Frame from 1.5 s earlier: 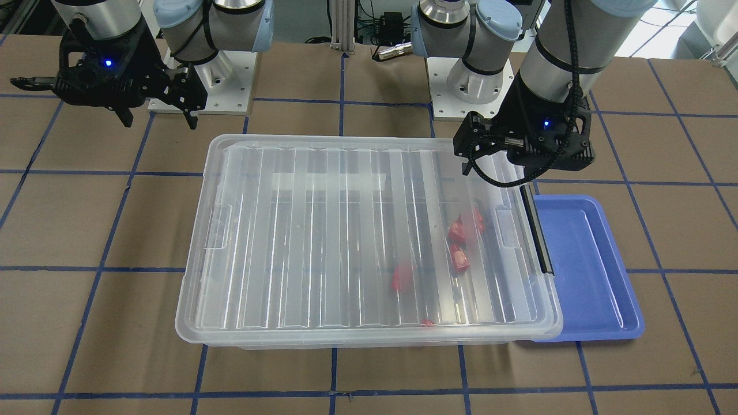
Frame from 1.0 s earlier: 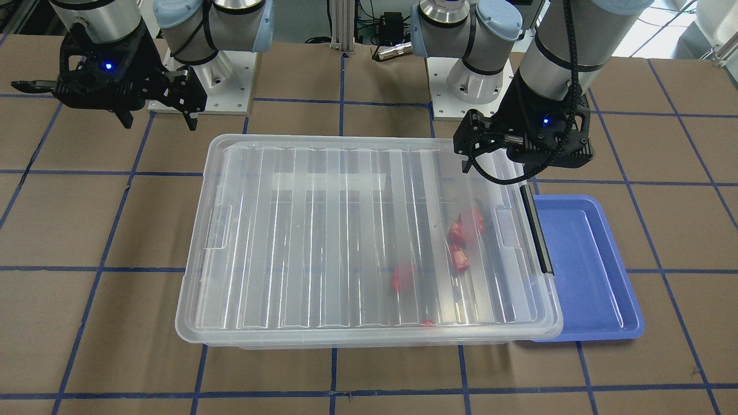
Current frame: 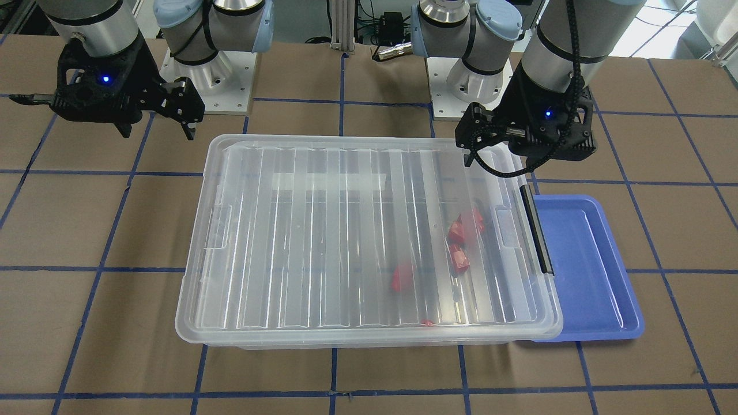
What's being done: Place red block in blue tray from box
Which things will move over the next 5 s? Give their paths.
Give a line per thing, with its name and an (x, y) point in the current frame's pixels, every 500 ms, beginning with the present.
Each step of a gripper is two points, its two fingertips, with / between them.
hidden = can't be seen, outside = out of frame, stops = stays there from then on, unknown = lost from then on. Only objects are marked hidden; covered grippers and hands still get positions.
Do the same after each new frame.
clear plastic box lid: (368, 236) (368, 236) (368, 236) (368, 236) (368, 236) (363, 237) (349, 237) (305, 237) (267, 237) (246, 237) (225, 236)
robot's left gripper: (526, 169)/(469, 163) (529, 163)/(472, 158) (528, 154)/(472, 149) (529, 153)/(473, 149) (528, 153)/(473, 149) (528, 154)/(472, 149) (527, 154)/(472, 149) (527, 154)/(472, 150) (526, 155)/(470, 150) (511, 172)/(456, 166) (496, 205)/(446, 200)
robot's right gripper: (190, 136)/(132, 134) (198, 156)/(143, 154) (204, 177)/(150, 176) (206, 213)/(154, 212) (207, 222)/(156, 221) (207, 225)/(155, 225) (195, 230)/(144, 229) (149, 233)/(95, 233) (107, 232)/(50, 235) (77, 229)/(18, 235) (65, 229)/(4, 236)

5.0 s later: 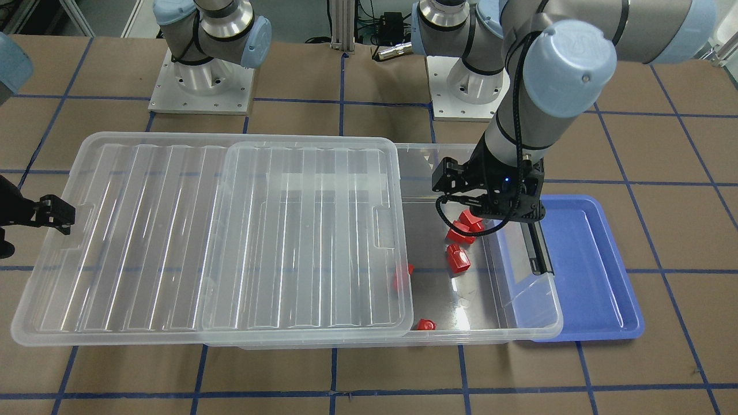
red block: (459, 259) (459, 259) (459, 259) (459, 259) (459, 259) (458, 261) (456, 259) (473, 250) (525, 238) (577, 225) (576, 242)
robot's left gripper: (497, 203)/(446, 198) (486, 234)/(439, 230) (484, 250)/(440, 247) (483, 260)/(441, 260) (477, 266)/(438, 270) (472, 263)/(437, 268) (461, 265)/(446, 267) (462, 253)/(446, 256) (497, 227)/(480, 230) (576, 231)/(561, 232) (593, 261)/(580, 259)
robot's right gripper: (65, 229)/(4, 236) (62, 228)/(1, 234) (53, 208)/outside (55, 189)/outside (66, 182)/(4, 187) (68, 181)/(6, 186) (66, 183)/(4, 188) stops

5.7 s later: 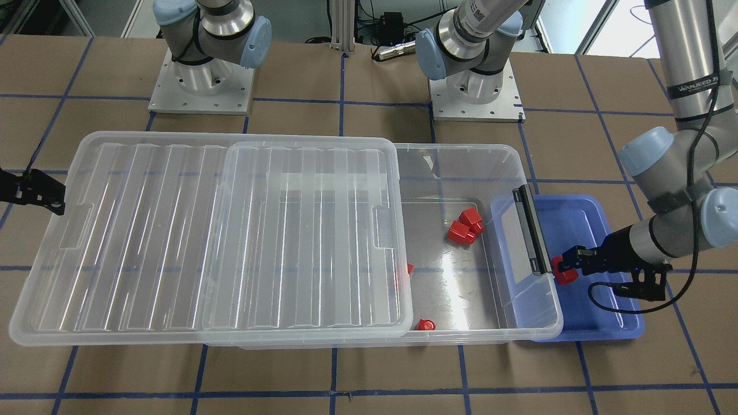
clear plastic box lid: (224, 236) (224, 236) (224, 236) (227, 237) (230, 237) (246, 238) (270, 238) (294, 239) (317, 238) (340, 238) (357, 237)
robot's left gripper: (585, 266)/(558, 262) (615, 211)/(570, 199) (570, 171)/(509, 158) (569, 182)/(510, 172) (565, 181)/(508, 172) (560, 177)/(502, 170) (557, 177)/(499, 172) (547, 175)/(489, 170) (534, 171)/(477, 166) stops
robot's right gripper: (54, 217)/outside (30, 226)/outside (27, 225)/outside (43, 221)/outside (53, 220)/outside (76, 225)/(21, 228) (104, 228)/(51, 229) (124, 228)/(72, 229) (143, 230)/(93, 229) (173, 232)/(124, 227) (187, 231)/(138, 226)

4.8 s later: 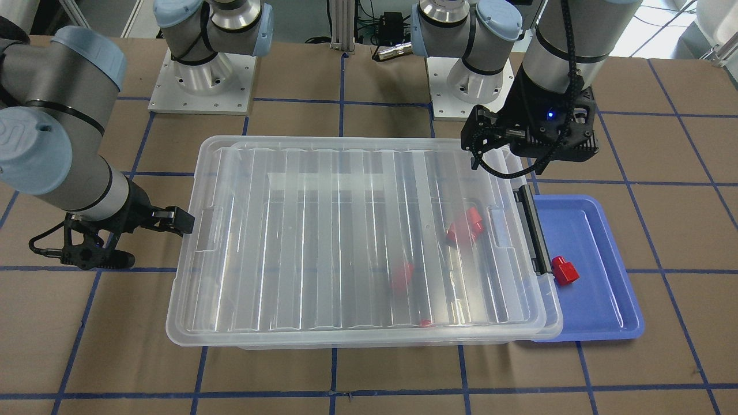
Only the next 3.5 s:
robot's right gripper: (185, 231)/(136, 226) (191, 230)/(142, 226) (179, 209)/(125, 205) (193, 163)/(139, 157) (198, 154)/(144, 148) (198, 143)/(144, 137) (200, 129)/(146, 123) (199, 130)/(146, 124)

